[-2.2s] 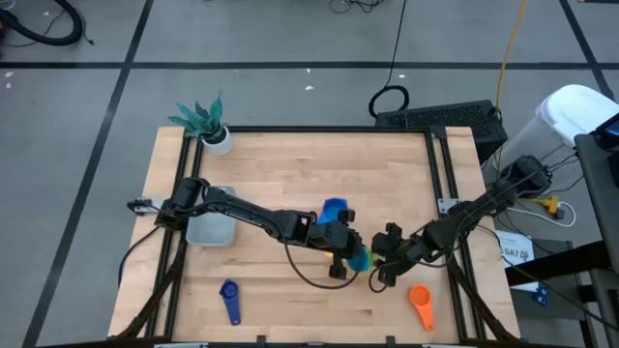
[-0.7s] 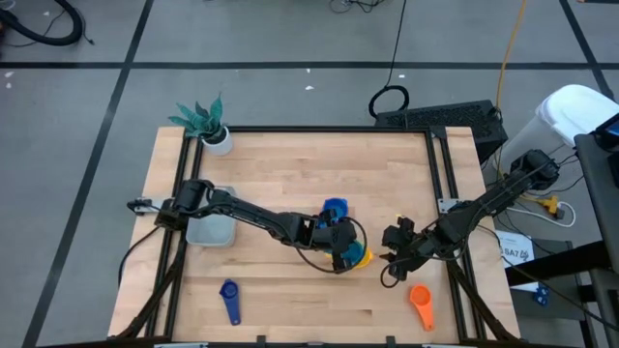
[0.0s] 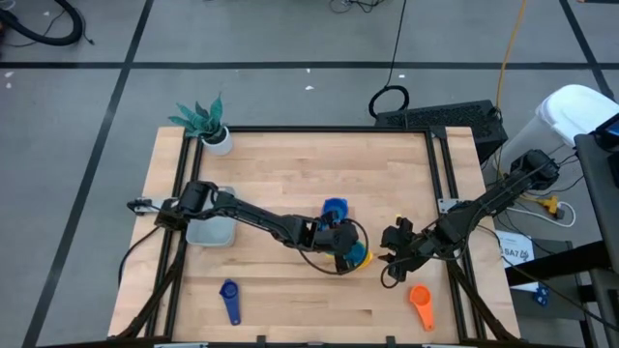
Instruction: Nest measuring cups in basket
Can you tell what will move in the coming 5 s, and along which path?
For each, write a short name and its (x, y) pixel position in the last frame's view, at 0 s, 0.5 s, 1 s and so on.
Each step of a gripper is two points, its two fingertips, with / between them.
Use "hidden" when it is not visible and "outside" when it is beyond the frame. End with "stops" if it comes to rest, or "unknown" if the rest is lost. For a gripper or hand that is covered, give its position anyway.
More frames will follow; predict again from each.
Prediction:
robot's left gripper: (356, 241)/(356, 242) (359, 236)/(359, 237) (354, 236)/(355, 237) (350, 229)/(350, 230) (357, 241)/(357, 242) (357, 242)/(357, 243) (357, 240)/(358, 243) (358, 241)/(358, 245) (357, 239)/(359, 247) (356, 238)/(358, 245) (355, 236)/(358, 251)

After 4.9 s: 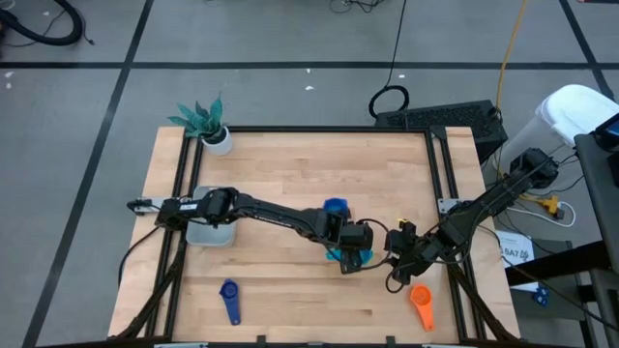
teal measuring cup: (353, 255) (352, 255) (351, 254) (353, 256) (353, 256) (352, 244) (345, 215) (334, 208) (330, 208) stops
robot's left gripper: (356, 236)/(358, 250) (354, 238)/(357, 254) (353, 240)/(356, 254) (356, 244)/(359, 258) (358, 250)/(358, 252) (355, 236)/(355, 238) (348, 204)/(349, 206) (336, 194)/(337, 196) (331, 197)/(332, 198) (331, 195)/(335, 203) (330, 194)/(335, 204)

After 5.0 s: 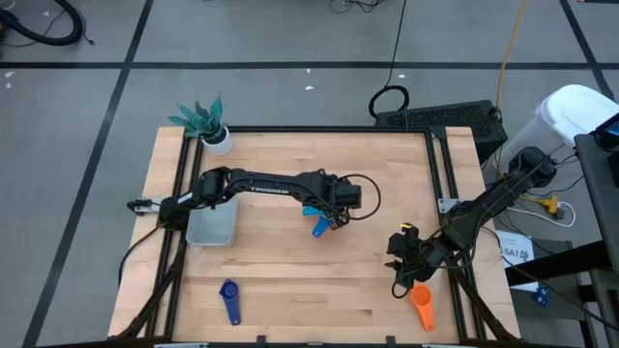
robot's left gripper: (330, 194)/(335, 204) (336, 194)/(340, 202) (339, 195)/(343, 204) (337, 198)/(340, 207) (323, 181)/(326, 191) (312, 175)/(312, 184) (307, 187)/(308, 196) (309, 187)/(310, 196) (310, 188)/(311, 197) (313, 193)/(314, 202) (316, 201)/(317, 209)
robot's right gripper: (385, 265)/(387, 254) (385, 265)/(387, 254) (385, 265)/(387, 255) (385, 265)/(387, 255) (382, 261)/(384, 250) (383, 262)/(385, 251) (378, 254)/(381, 244) (360, 247)/(361, 238) (350, 239)/(350, 239) (342, 237)/(342, 237) (341, 235)/(341, 235)

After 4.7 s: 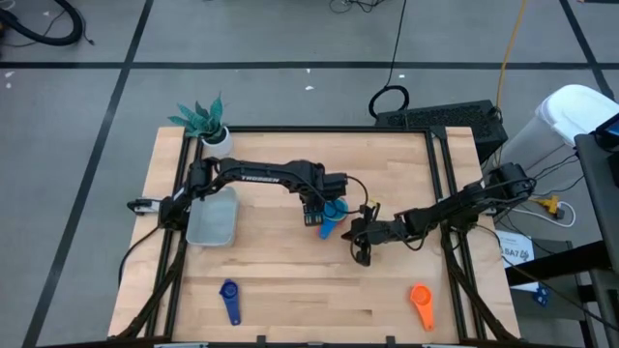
robot's left gripper: (314, 197)/(314, 206) (316, 201)/(317, 210) (317, 202)/(319, 211) (324, 203)/(326, 212) (327, 205)/(329, 213) (322, 190)/(324, 199) (304, 194)/(306, 205) (310, 218)/(313, 228) (319, 232)/(322, 242) (315, 242)/(318, 253) (311, 237)/(315, 249)
robot's right gripper: (341, 236)/(341, 236) (341, 233)/(341, 233) (340, 230)/(340, 230) (338, 229)/(338, 229) (338, 229)/(338, 229) (338, 230)/(338, 230) (356, 222)/(356, 222) (369, 209)/(369, 209) (378, 224)/(378, 224) (421, 266)/(419, 263) (430, 290)/(428, 278)

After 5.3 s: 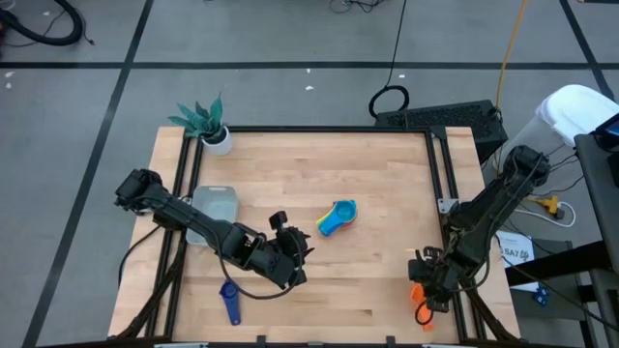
orange measuring cup: (422, 304) (422, 304) (424, 304) (405, 280) (359, 236) (351, 222) (351, 217) (343, 219) stops
robot's left gripper: (311, 237)/(315, 248) (311, 237)/(315, 248) (312, 237)/(315, 248) (312, 237)/(316, 248) (313, 236)/(316, 247) (314, 233)/(317, 244) (314, 230)/(318, 241) (317, 222)/(321, 233) stops
robot's right gripper: (425, 297)/(424, 285) (421, 294)/(421, 282) (420, 289)/(420, 281) (397, 268)/(397, 268) (359, 220)/(359, 220) (350, 207)/(350, 207) (351, 200)/(351, 200) (343, 203)/(343, 203) (345, 205)/(345, 205) (344, 204)/(346, 201) (340, 204)/(343, 199)

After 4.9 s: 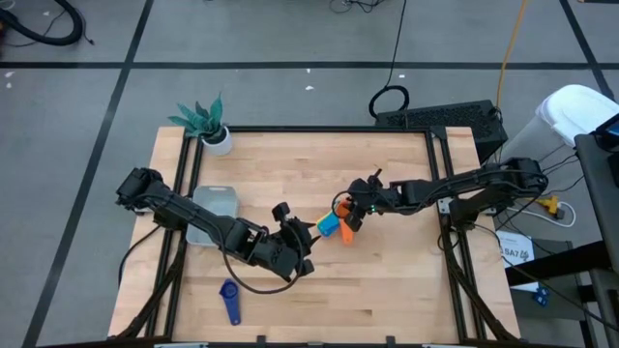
robot's left gripper: (317, 224)/(321, 235) (317, 226)/(322, 237) (316, 216)/(322, 226) (304, 194)/(309, 203) (306, 187)/(311, 197) (306, 189)/(311, 198) (305, 187)/(309, 196) (312, 189)/(317, 197) (318, 203)/(323, 210) (317, 206)/(322, 212) (319, 209)/(323, 215)
robot's right gripper: (343, 205)/(346, 200) (340, 204)/(343, 198) (377, 238)/(376, 231) (360, 246)/(359, 244) (354, 241)/(354, 241) (337, 246)/(337, 246) (349, 244)/(349, 244) (346, 242)/(346, 242) (342, 240)/(342, 240) (344, 238)/(344, 238) (338, 241)/(338, 241)

